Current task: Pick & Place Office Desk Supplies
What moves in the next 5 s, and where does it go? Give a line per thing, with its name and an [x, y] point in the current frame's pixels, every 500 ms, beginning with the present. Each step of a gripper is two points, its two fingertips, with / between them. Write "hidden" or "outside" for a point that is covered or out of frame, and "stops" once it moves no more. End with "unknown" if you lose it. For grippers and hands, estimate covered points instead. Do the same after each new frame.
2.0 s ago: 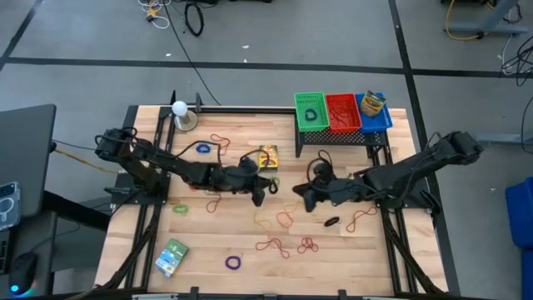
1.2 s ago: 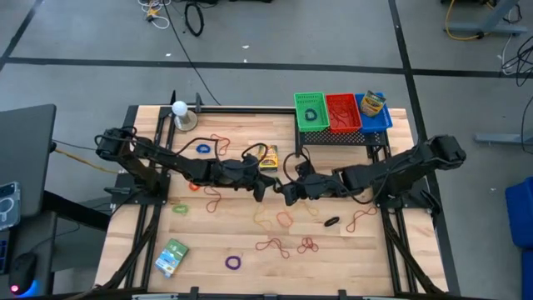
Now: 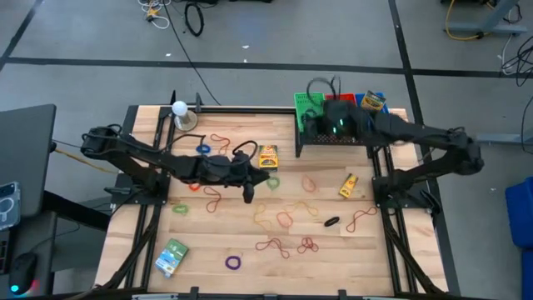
robot's left gripper: [269, 174]/[269, 175] [261, 174]/[261, 174] [261, 167]/[261, 168] [262, 169]/[262, 170] [263, 172]/[263, 172] [255, 184]/[255, 184] stops
robot's right gripper: [308, 117]/[309, 117] [307, 114]/[310, 113] [308, 113]/[317, 110] [314, 111]/[317, 109] [300, 144]/[300, 143] [304, 190]/[304, 190] [306, 208]/[307, 203] [301, 206]/[302, 201] [301, 204]/[302, 201] [302, 203]/[302, 203] [303, 210]/[303, 206]

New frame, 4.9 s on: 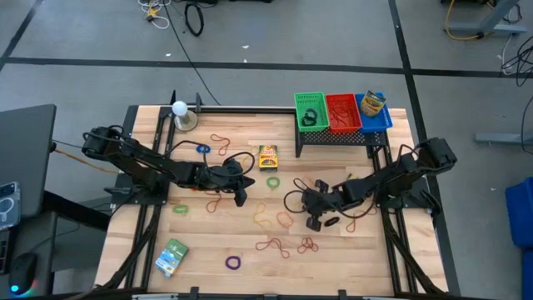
robot's right gripper: [302, 209]/[303, 207] [304, 207]/[306, 200] [306, 202]/[308, 198] [300, 208]/[300, 207] [296, 201]/[296, 201] [299, 171]/[299, 171] [302, 193]/[302, 193] [304, 209]/[305, 202] [300, 203]/[302, 196] [301, 204]/[301, 201] [306, 204]/[306, 204]

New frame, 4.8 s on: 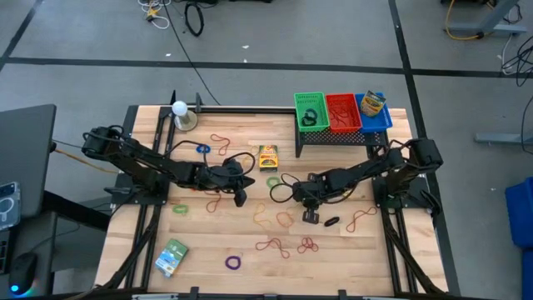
yellow rubber band: [301, 205] [307, 202] [312, 195] [328, 146] [341, 115] [342, 116] [341, 117] stops
robot's right gripper: [304, 204]/[304, 203] [305, 202]/[305, 202] [309, 192]/[309, 192] [334, 132]/[334, 132] [349, 106]/[350, 106] [355, 110]/[362, 106] [369, 119]/[369, 119] [363, 128]/[363, 128] [360, 129]/[360, 129] [370, 111]/[375, 109] [367, 110]/[380, 102]

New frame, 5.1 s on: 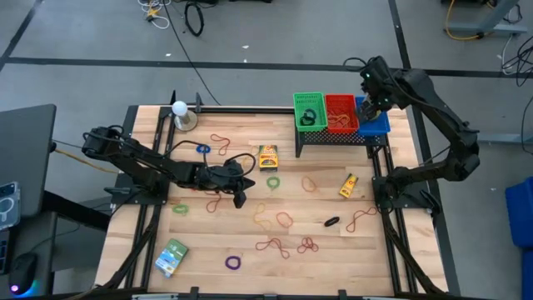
red rubber band: [213, 199] [213, 199] [213, 199] [213, 199] [213, 199] hidden hidden hidden [261, 189] [267, 193] [273, 198]
robot's left gripper: [255, 183]/[255, 183] [255, 182]/[255, 182] [256, 179]/[256, 180] [254, 188]/[254, 188] [231, 200]/[233, 202] [215, 201]/[221, 207] [219, 200]/[222, 202] [232, 196]/[232, 196] [271, 188]/[271, 188] [282, 196]/[282, 196] [279, 196]/[279, 196]
robot's right gripper: [367, 111]/[380, 103] [342, 122]/[342, 122] [311, 161]/[311, 160] [311, 169]/[311, 168] [311, 169]/[312, 168] [312, 170]/[312, 169] [312, 170]/[312, 169] [312, 170]/[312, 169] [307, 179]/[307, 178] [306, 191]/[306, 190] [298, 200]/[299, 197]

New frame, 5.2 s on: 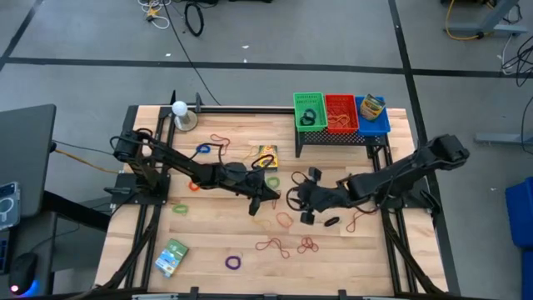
red rubber band: [276, 199] [277, 203] [277, 202] hidden hidden [336, 119] [341, 118] stops
robot's left gripper: [279, 197]/[279, 197] [279, 199]/[279, 199] [278, 200]/[277, 202] [265, 193]/[265, 197] [258, 182]/[258, 183] [258, 179]/[258, 179] stops
robot's right gripper: [290, 199]/[292, 191] [276, 198]/[276, 189] [276, 195]/[276, 195] [279, 194]/[279, 194] [300, 164]/[300, 163] [332, 97]/[332, 97] [350, 93]/[350, 93] [345, 99]/[350, 96] [342, 107]/[354, 105] [344, 101]/[360, 96] [331, 136]/[333, 135]

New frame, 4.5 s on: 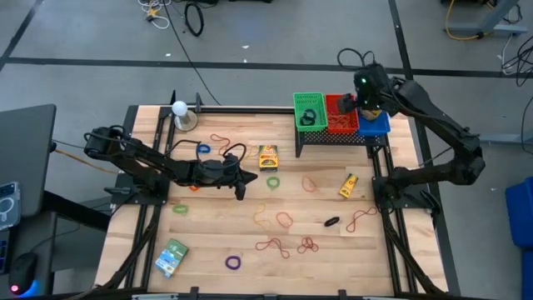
black hair tie: [331, 222] [331, 222] [331, 222] hidden hidden hidden hidden hidden [321, 213] [319, 185] [315, 142]
robot's right gripper: [344, 101]/[360, 96] [331, 136]/[333, 135] [326, 182]/[326, 181] [331, 221]/[331, 217] [332, 229]/[330, 220] [332, 225]/[330, 218] [331, 223]/[331, 221] [329, 222]/[329, 220] [325, 220]/[325, 218] [327, 210]/[327, 208] [318, 130]/[319, 129]

